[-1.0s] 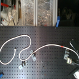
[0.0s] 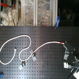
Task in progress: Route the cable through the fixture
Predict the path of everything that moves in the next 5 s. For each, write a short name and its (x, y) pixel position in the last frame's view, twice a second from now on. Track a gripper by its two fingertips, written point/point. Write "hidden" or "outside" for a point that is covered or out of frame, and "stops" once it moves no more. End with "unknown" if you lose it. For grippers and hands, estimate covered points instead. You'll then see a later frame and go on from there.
white cable with red band: (32, 49) (32, 48) (32, 48) (31, 47) (31, 47) (31, 46) (30, 46) (30, 46) (30, 45) (29, 45) (29, 45)
robot's right gripper: (75, 36)/(75, 35) (74, 36)/(75, 35) (72, 36)/(73, 35) (72, 36)/(72, 35) (69, 34)/(69, 33) (67, 33)/(67, 32) (66, 33)/(66, 32) (65, 32)/(65, 32) (63, 32)/(63, 31) (62, 32)/(62, 31) (61, 31)/(61, 31)

